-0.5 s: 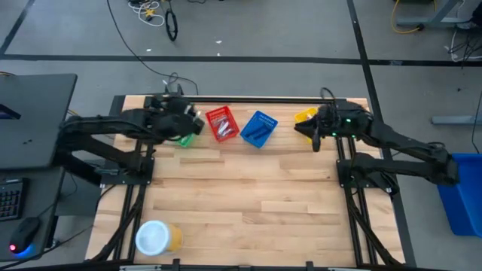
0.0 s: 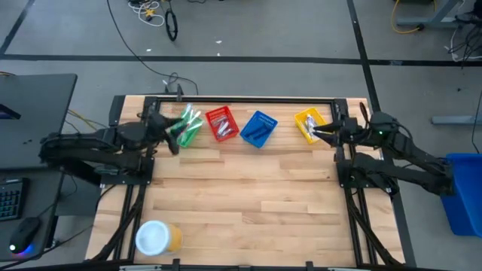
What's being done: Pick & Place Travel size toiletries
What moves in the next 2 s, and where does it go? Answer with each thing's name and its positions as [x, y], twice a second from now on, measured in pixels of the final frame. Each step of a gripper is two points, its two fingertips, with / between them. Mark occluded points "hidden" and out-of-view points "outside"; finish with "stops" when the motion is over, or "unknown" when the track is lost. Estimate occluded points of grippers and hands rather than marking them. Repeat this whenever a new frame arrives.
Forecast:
robot's left gripper: [182, 117]/[187, 122] [173, 129]/[175, 136] [183, 139]/[184, 146] [187, 145]/[187, 152] [187, 142]/[187, 148]
robot's right gripper: [311, 132]/[312, 128] [322, 148]/[321, 144] [314, 153]/[313, 149] [308, 155]/[307, 152] [306, 153]/[305, 150]

